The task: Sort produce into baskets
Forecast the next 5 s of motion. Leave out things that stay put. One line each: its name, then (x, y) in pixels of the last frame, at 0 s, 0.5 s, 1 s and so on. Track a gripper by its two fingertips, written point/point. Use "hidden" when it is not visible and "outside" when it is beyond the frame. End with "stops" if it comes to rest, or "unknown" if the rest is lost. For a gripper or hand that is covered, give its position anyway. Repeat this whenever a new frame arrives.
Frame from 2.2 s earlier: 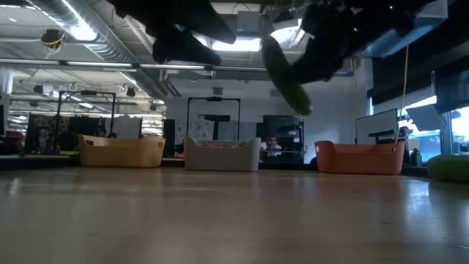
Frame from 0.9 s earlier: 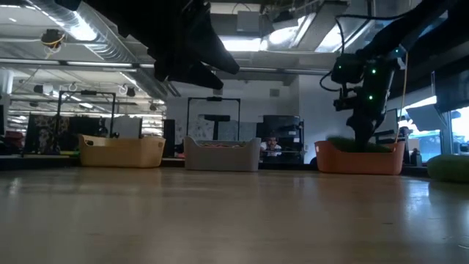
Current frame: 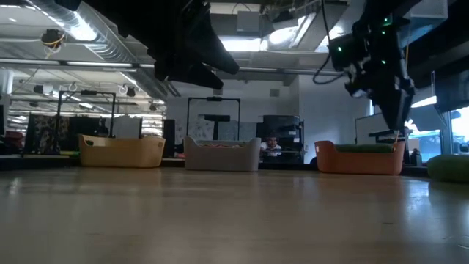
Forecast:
green cucumber: (453, 169) (453, 169) (415, 156) (377, 143) (339, 130) (343, 135) (348, 141) (353, 147) stops
robot's right gripper: (392, 127)/(401, 128) (436, 151)/(446, 146) (454, 168)/(459, 162) (413, 146)/(414, 144) (334, 121)/(337, 119) (340, 137)/(340, 133) (342, 136)/(345, 127) (372, 102)/(373, 104) (432, 80)/(422, 89) outside outside

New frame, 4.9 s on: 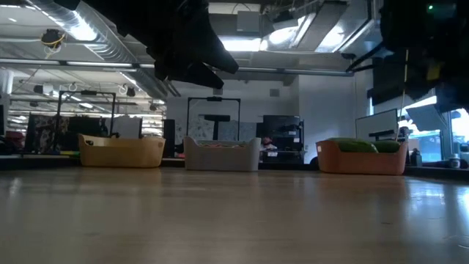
round red fruit: hidden hidden (441, 143) (358, 125) (274, 107) (229, 129) (226, 149) (227, 153) stops
robot's left gripper: (224, 86)/(237, 71) (224, 86)/(237, 71) (223, 86)/(237, 70) (216, 56)/(228, 32) (170, 71)/(180, 53) (168, 79)/(180, 65) (169, 79)/(179, 65) (151, 43)/(143, 7) outside outside outside
robot's right gripper: outside outside (461, 137)/(443, 132) (320, 111)/(318, 105) (264, 96)/(270, 95) (252, 114)/(260, 114) (250, 119)/(258, 120) (232, 97)/(240, 107) (225, 88)/(232, 98) (226, 89)/(233, 99) (229, 93)/(235, 102)

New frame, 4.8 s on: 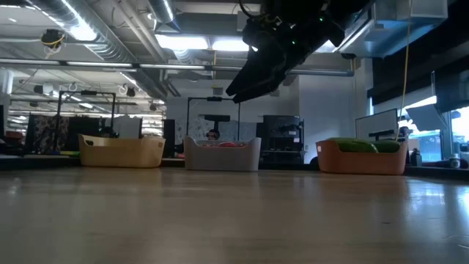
green lime: hidden hidden hidden hidden hidden hidden hidden hidden (103, 81) (137, 108) (137, 131)
robot's left gripper: outside outside outside outside outside outside outside outside (123, 73)/(128, 71) (138, 109)/(145, 109) (131, 132)/(141, 134)
robot's right gripper: (229, 93)/(235, 102) (229, 94)/(236, 103) (231, 95)/(237, 104) (232, 97)/(238, 106) (233, 98)/(238, 106) (233, 98)/(238, 106) (233, 98)/(239, 106) (233, 98)/(239, 106) (237, 104)/(245, 116) (231, 101)/(241, 115) (231, 103)/(241, 113)

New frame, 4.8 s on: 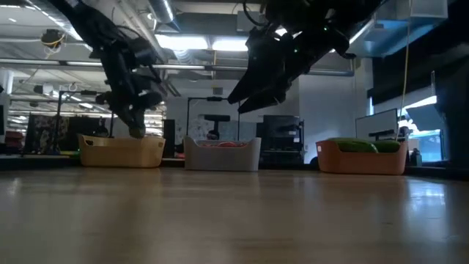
robot's left gripper: (133, 127)/(142, 128) (132, 122)/(147, 124) (177, 83)/(178, 80) (164, 61)/(164, 60) (152, 69)/(152, 69) (133, 63)/(133, 63) (128, 55)/(128, 55) (126, 54)/(126, 54) (119, 92)/(119, 92) stops
robot's right gripper: (230, 101)/(240, 113) (231, 104)/(242, 113) (266, 67)/(266, 76) (320, 73)/(320, 74) (351, 81)/(350, 84) (363, 63)/(361, 66) (365, 71)/(364, 74) (362, 81)/(361, 83) stops

